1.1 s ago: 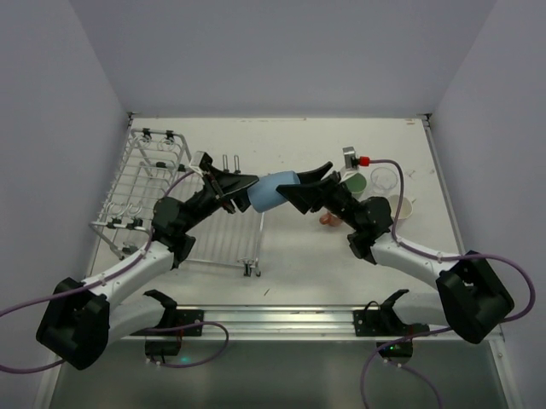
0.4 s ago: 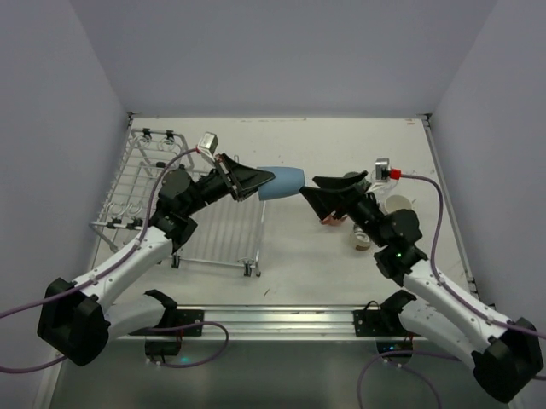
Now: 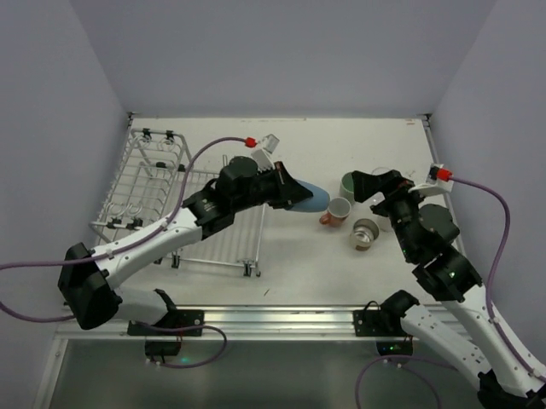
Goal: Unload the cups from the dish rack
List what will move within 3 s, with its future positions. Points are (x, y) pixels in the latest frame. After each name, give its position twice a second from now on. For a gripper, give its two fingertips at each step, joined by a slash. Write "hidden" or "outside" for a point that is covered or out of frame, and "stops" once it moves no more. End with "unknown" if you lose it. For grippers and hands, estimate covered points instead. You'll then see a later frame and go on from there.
blue plastic cup: (307, 197) hidden hidden (335, 240) stops
robot's left gripper: (310, 193)/(311, 193) (332, 237)/(333, 237) (335, 240)/(336, 241) (344, 247)/(345, 247) (341, 240)/(353, 249) (325, 226)/(349, 242) (286, 201)/(316, 215)
robot's right gripper: (355, 171)/(380, 181) (395, 183)/(425, 201) (407, 191)/(437, 211) (411, 193)/(440, 213) (413, 194)/(441, 214) (409, 195)/(439, 215) (363, 220)/(393, 231)

